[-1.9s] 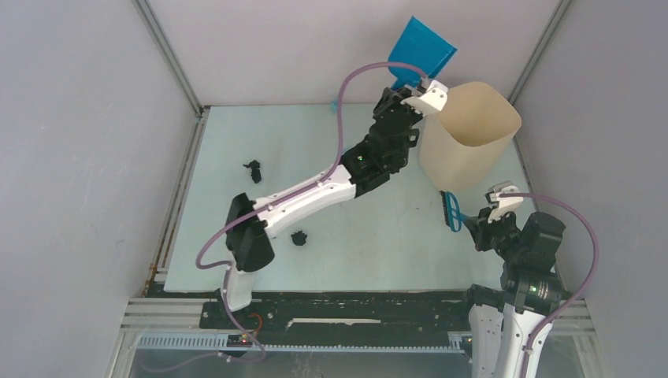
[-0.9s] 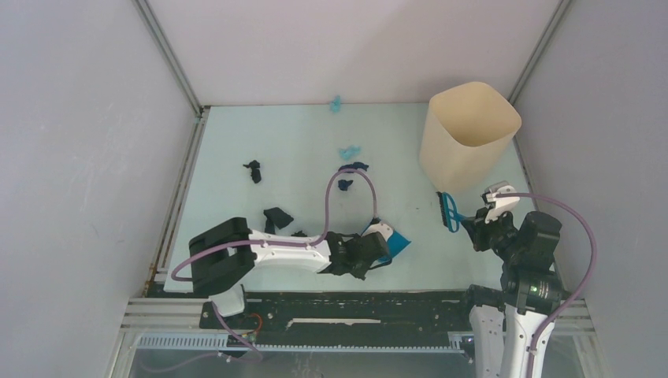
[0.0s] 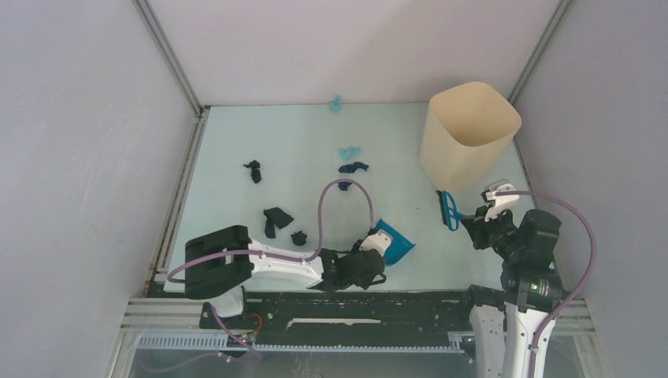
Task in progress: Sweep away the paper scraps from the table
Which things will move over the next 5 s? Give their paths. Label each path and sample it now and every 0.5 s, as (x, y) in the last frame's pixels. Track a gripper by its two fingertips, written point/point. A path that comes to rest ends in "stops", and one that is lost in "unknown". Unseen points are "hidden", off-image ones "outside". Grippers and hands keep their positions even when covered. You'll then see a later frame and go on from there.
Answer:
blue dustpan: (388, 247) (378, 253) (349, 231) (324, 226) (319, 226) (325, 230) (327, 232) (329, 229) (329, 235) (324, 232) (333, 225)
blue hand brush: (454, 212) (454, 211) (430, 203) (377, 146) (339, 113) (327, 110) (337, 123) (351, 133) (347, 121) (349, 151) (355, 197)
small light blue paper scrap: (335, 103) (335, 103) (335, 103) (335, 103) hidden (335, 103) hidden hidden hidden (343, 181) (346, 202)
large light blue paper scrap: (349, 152) (349, 152) (349, 152) (349, 152) (349, 152) hidden (349, 152) (349, 152) (349, 152) (350, 170) (356, 206)
long dark blue paper scrap: (353, 167) (353, 167) (353, 167) (353, 167) (353, 167) (353, 167) (353, 167) (353, 167) (353, 167) (352, 179) (353, 211)
small dark blue paper scrap: (344, 185) (344, 185) (344, 185) (344, 185) (344, 185) (344, 185) (344, 185) (344, 185) (344, 185) (343, 192) (343, 215)
robot's left gripper: (361, 266)/(372, 274) (353, 272)/(358, 276) (313, 253)/(317, 256) (288, 250)/(292, 251) (299, 253)/(303, 255) (303, 257)/(306, 259) (304, 258)/(308, 260) (305, 255)/(309, 257) (306, 259)/(310, 261) (300, 261)/(304, 263) (311, 251)/(315, 253)
robot's right gripper: (465, 217)/(465, 217) (464, 216)/(464, 216) (448, 214)/(448, 214) (384, 164)/(384, 164) (344, 113)/(344, 113) (327, 110)/(327, 110) (334, 131)/(334, 131) (350, 133)/(350, 133) (359, 111)/(359, 111) (355, 148)/(355, 148) (352, 197)/(352, 197)

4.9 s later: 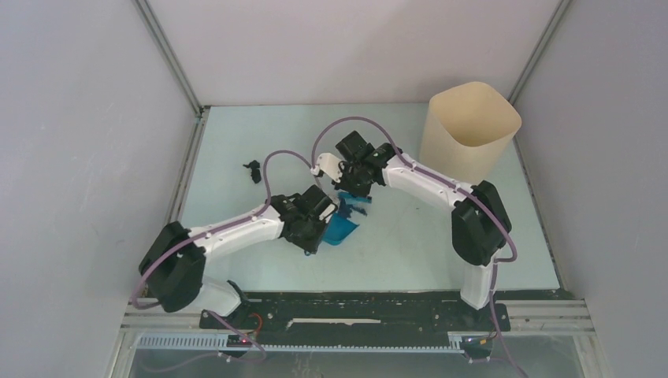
blue dustpan: (332, 226) (337, 220) (335, 210) (343, 183) (369, 134) (406, 102) (430, 88) (433, 80) (445, 90) stops
blue hand brush: (355, 195) (355, 207) (396, 200) (418, 215) (421, 224) (423, 222) stops
small light blue paper scrap: (348, 200) (336, 214) (331, 202) (339, 175) hidden hidden hidden hidden (443, 100) hidden hidden
large light blue paper scrap: (358, 205) (344, 216) (337, 204) (344, 177) (370, 129) (405, 98) (430, 88) (436, 81) (450, 91) hidden hidden
long dark blue paper scrap: (354, 209) (345, 222) (342, 211) (349, 183) (376, 133) (412, 101) (436, 90) (438, 85) hidden hidden hidden
small dark blue paper scrap: (344, 213) (337, 226) (333, 216) (341, 190) (368, 141) (404, 110) (428, 99) (432, 93) hidden hidden hidden
robot's left gripper: (311, 249)/(314, 251) (314, 245)/(318, 247) (313, 236)/(316, 238) (321, 207)/(325, 209) (345, 166)/(349, 167) (387, 131)/(392, 133) (411, 123)/(414, 125) (399, 106)/(403, 109) (411, 93)/(413, 97) (416, 98)/(416, 101) (416, 98)/(416, 102)
robot's right gripper: (353, 194)/(353, 194) (361, 191)/(361, 191) (411, 178)/(411, 178) (437, 222)/(437, 222) (434, 229)/(434, 229) (439, 225)/(439, 225) (442, 225)/(442, 225) stops

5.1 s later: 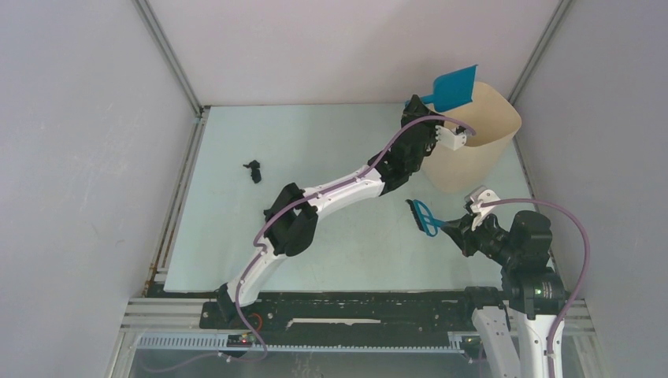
blue dustpan: (449, 91) (440, 86) (421, 82) (365, 142) (262, 175) (222, 179) (210, 179) (218, 175) (223, 174) (229, 173) (233, 173)
blue hand brush: (427, 219) (428, 218) (429, 218) (429, 218) (395, 225) (328, 196) (274, 165) (257, 167) (303, 184) (322, 195) (288, 203)
robot's left gripper: (416, 98)/(416, 102) (411, 95)/(412, 98) (388, 99)/(392, 103) (340, 173)/(344, 175) (253, 217)/(258, 217) (226, 217)/(231, 217) (217, 212)/(222, 211) (229, 211)/(234, 210) (231, 210)/(236, 209) (237, 209)/(242, 209) (239, 209)/(243, 208)
robot's right gripper: (444, 223)/(444, 223) (445, 223)/(445, 223) (445, 223)/(445, 223) (445, 223)/(445, 223) (419, 224)/(419, 224) (347, 193)/(347, 193) (280, 141)/(280, 141) (269, 160)/(269, 160) (300, 177)/(300, 177) (334, 190)/(334, 190) (286, 192)/(286, 192)

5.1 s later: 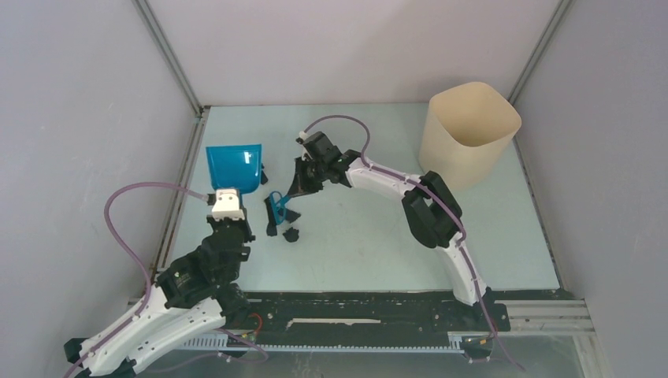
blue dustpan: (234, 172) (240, 173) (240, 173) (237, 173) (248, 175) (270, 184) (272, 217) (273, 238) (275, 254) (278, 258) (287, 267)
blue hand brush: (279, 206) (327, 190) (292, 170) (267, 174) (285, 181) (349, 199) (328, 190) (315, 188) (312, 194) (338, 224) (335, 236)
twisted black paper scrap: (259, 172) (259, 172) (259, 172) (259, 172) hidden hidden (284, 178) hidden hidden (342, 196) (342, 196)
large folded black paper scrap: (282, 218) (341, 209) (355, 202) stops
small crumpled black paper scrap: (291, 234) (315, 238) (315, 238) (315, 238) (315, 238) (315, 238) (315, 238) (315, 238) (315, 238) (316, 238) (327, 232)
robot's left gripper: (239, 208)/(244, 208) (243, 208)/(248, 208) (243, 208)/(248, 208) (241, 208)/(246, 208) (248, 209)/(252, 210) (265, 219)/(270, 220) (263, 269)/(267, 269) (260, 284)/(265, 285) (258, 282)/(263, 282) (258, 285)/(262, 286) (263, 291)/(267, 293)
robot's right gripper: (291, 194)/(291, 194) (353, 178)/(353, 178) (305, 161)/(305, 161) (280, 162)/(280, 162) (301, 175)/(301, 175) (363, 191)/(363, 191) (320, 164)/(320, 164) (296, 165)/(296, 165) (340, 181)/(340, 181) (348, 210)/(348, 210) (346, 219)/(346, 219)

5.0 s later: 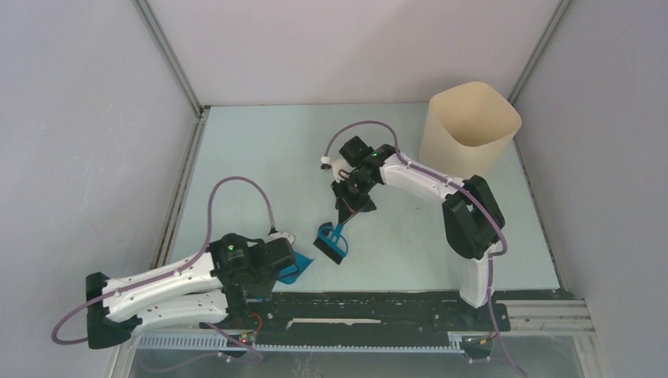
blue dustpan: (286, 267) (312, 266) (332, 263) (337, 256) (330, 257) (321, 263) (322, 259) (323, 255) (321, 270) (342, 275) (358, 266)
blue hand brush: (333, 239) (370, 186) (378, 181) (365, 224) (370, 192) (347, 168) (344, 198) (357, 203) (381, 219) (373, 234) (384, 226)
twisted black paper scrap: (342, 196) (342, 196) (342, 196) (342, 196) (342, 196) (342, 196) (340, 218) (340, 238) (336, 258) (352, 274) hidden
large folded black paper scrap: (358, 202) (358, 202) (356, 209) (349, 245) (342, 251) (331, 257) (332, 252) (333, 248) (332, 267) (353, 279) (368, 271)
small crumpled black paper scrap: (326, 233) (340, 217) (338, 217) hidden (352, 234) (352, 234) (352, 241) (353, 256) (356, 253) (356, 253) hidden
robot's left gripper: (263, 291)/(267, 293) (288, 282)/(292, 285) (306, 281)/(310, 283) (311, 276)/(314, 279) (305, 280)/(309, 282) (296, 287)/(300, 288) (300, 281)/(304, 283) (302, 273)/(305, 275) (290, 302)/(294, 304) (315, 304)/(318, 308) (331, 290)/(335, 293)
robot's right gripper: (344, 220)/(344, 220) (387, 167)/(387, 167) (379, 169)/(379, 169) (369, 219)/(369, 219) (384, 177)/(384, 177) (350, 162)/(350, 162) (344, 208)/(344, 208) (373, 177)/(373, 177) (397, 202)/(397, 202) (368, 236)/(368, 236) (402, 199)/(402, 199)

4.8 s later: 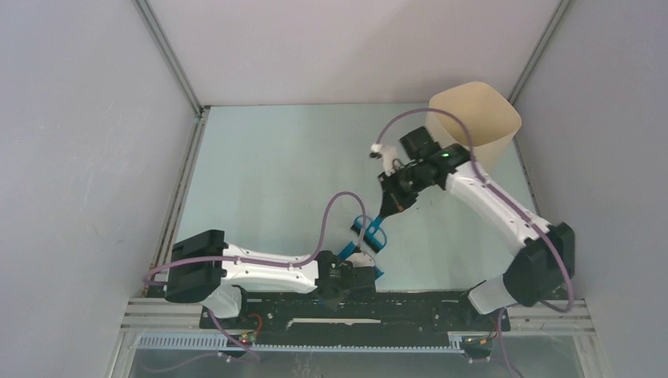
blue dustpan: (356, 268) (362, 261) (352, 220) (349, 175) (377, 138) (404, 106) (428, 81) (432, 77) (443, 82) (446, 97) (448, 89)
blue hand brush: (372, 231) (410, 217) (416, 223) (417, 227) stops
twisted black paper scrap: hidden hidden hidden hidden hidden hidden (413, 87) (419, 84) (430, 91) hidden hidden
large folded black paper scrap: (364, 274) (376, 264) (366, 222) (363, 176) (392, 137) (421, 107) (445, 85) (448, 81) (455, 90) hidden hidden
small crumpled black paper scrap: hidden hidden hidden hidden hidden hidden (438, 80) (440, 80) (444, 94) hidden hidden
robot's left gripper: (326, 295)/(329, 298) (336, 286)/(339, 290) (326, 259)/(330, 261) (326, 207)/(330, 209) (355, 169)/(359, 172) (380, 142)/(384, 145) (402, 119)/(406, 121) (406, 112)/(410, 114) (409, 106)/(412, 108) stops
robot's right gripper: (382, 215)/(382, 215) (428, 202)/(428, 202) (435, 217)/(435, 217) stops

